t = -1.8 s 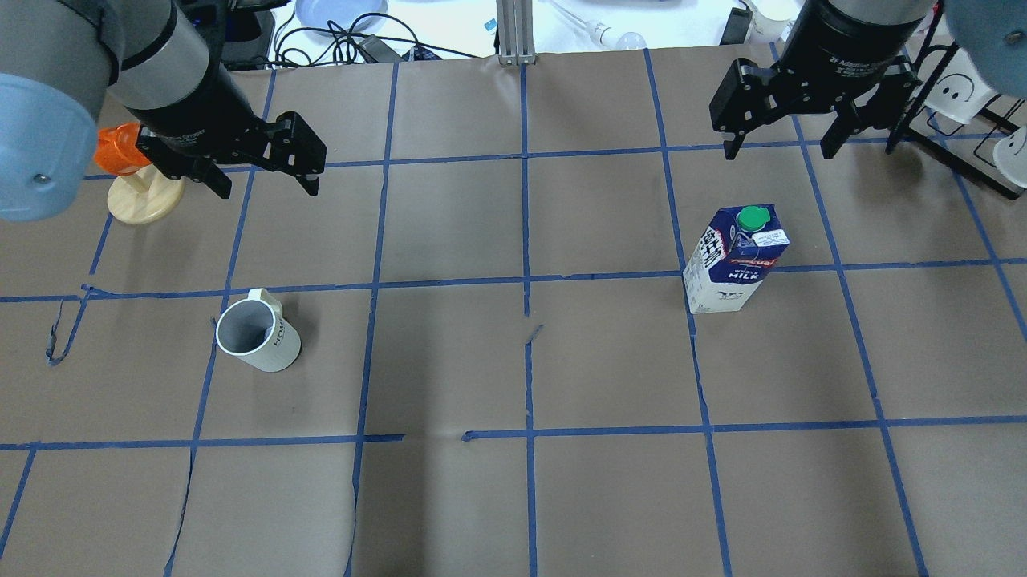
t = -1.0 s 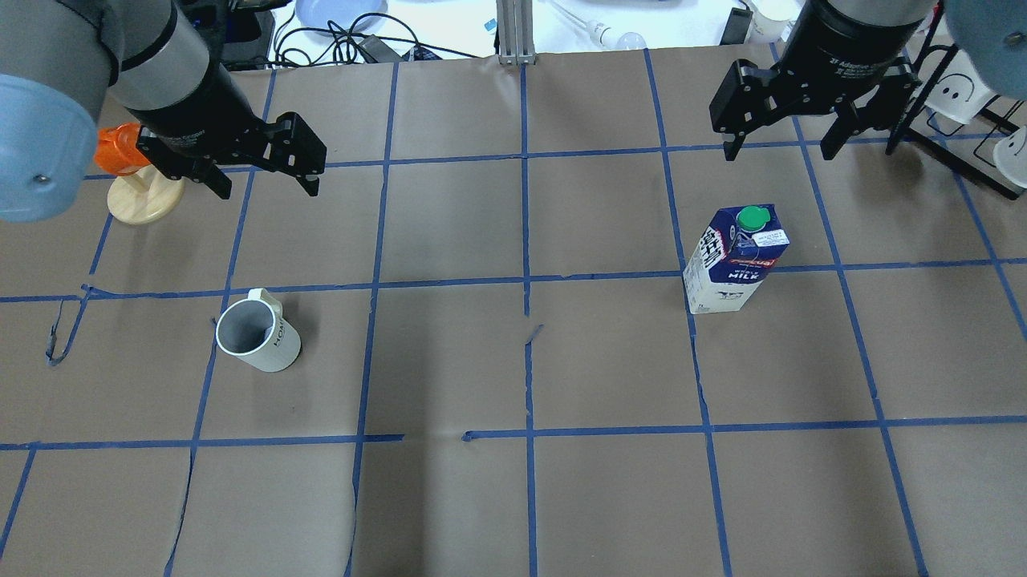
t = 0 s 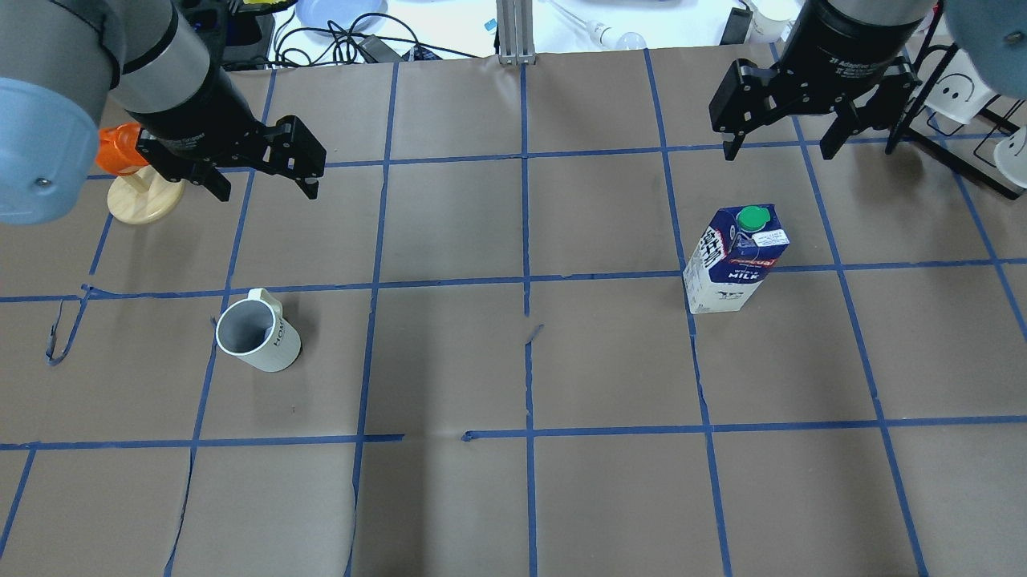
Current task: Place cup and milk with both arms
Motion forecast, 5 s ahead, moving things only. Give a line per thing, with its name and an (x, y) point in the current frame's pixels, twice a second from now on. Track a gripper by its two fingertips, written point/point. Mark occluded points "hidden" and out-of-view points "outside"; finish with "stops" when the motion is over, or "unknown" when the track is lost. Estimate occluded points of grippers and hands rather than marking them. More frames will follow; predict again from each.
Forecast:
robot's left gripper: (232, 194)/(312, 191) (233, 196)/(312, 192) (233, 196)/(313, 193) (233, 196)/(313, 192) (233, 197)/(313, 193) (233, 197)/(313, 194) (192, 205)/(267, 205) (173, 278)/(236, 278) (188, 315)/(248, 309) (199, 318)/(253, 312) (220, 326)/(247, 324)
robot's right gripper: (730, 153)/(819, 153) (730, 153)/(819, 153) (730, 153)/(819, 153) (730, 154)/(819, 154) (730, 154)/(819, 154) (730, 155)/(819, 155) (723, 164)/(806, 163) (715, 186)/(786, 183) (713, 225)/(779, 221) (724, 244)/(781, 239) (733, 241)/(768, 238)

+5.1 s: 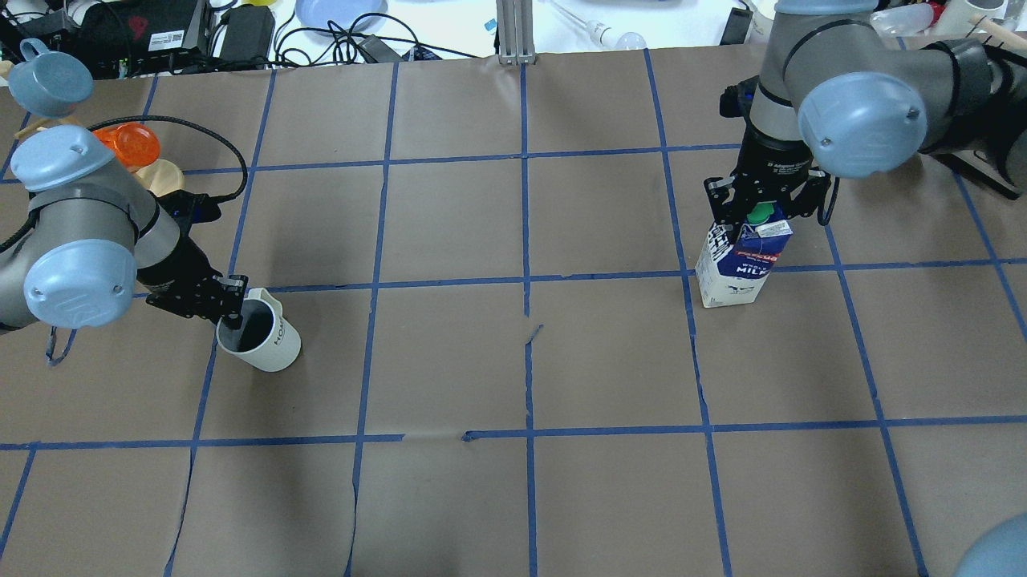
white mug: (258, 332) (267, 290) (349, 251) (420, 234) (468, 238) (476, 248) (485, 259) (489, 269) stops
blue and white milk carton: (741, 255) (707, 245) (655, 254) (609, 263) (574, 267) stops
robot's left gripper: (226, 324)/(242, 322) (231, 290)/(234, 290) (312, 237)/(315, 236) (400, 232)/(402, 231) (440, 238)/(442, 238) (450, 248)/(452, 247) (455, 257)/(458, 256) (457, 265)/(470, 263) (430, 249)/(473, 240) (329, 204)/(391, 202) (250, 173)/(325, 170)
robot's right gripper: (733, 236)/(766, 234) (701, 223)/(735, 221) (646, 233)/(680, 231) (590, 245)/(625, 247) (563, 247)/(598, 250) (559, 249)/(594, 252) (545, 235)/(609, 241) (579, 176)/(651, 183) (667, 153)/(749, 148) (728, 167)/(814, 158) (727, 175)/(814, 167)

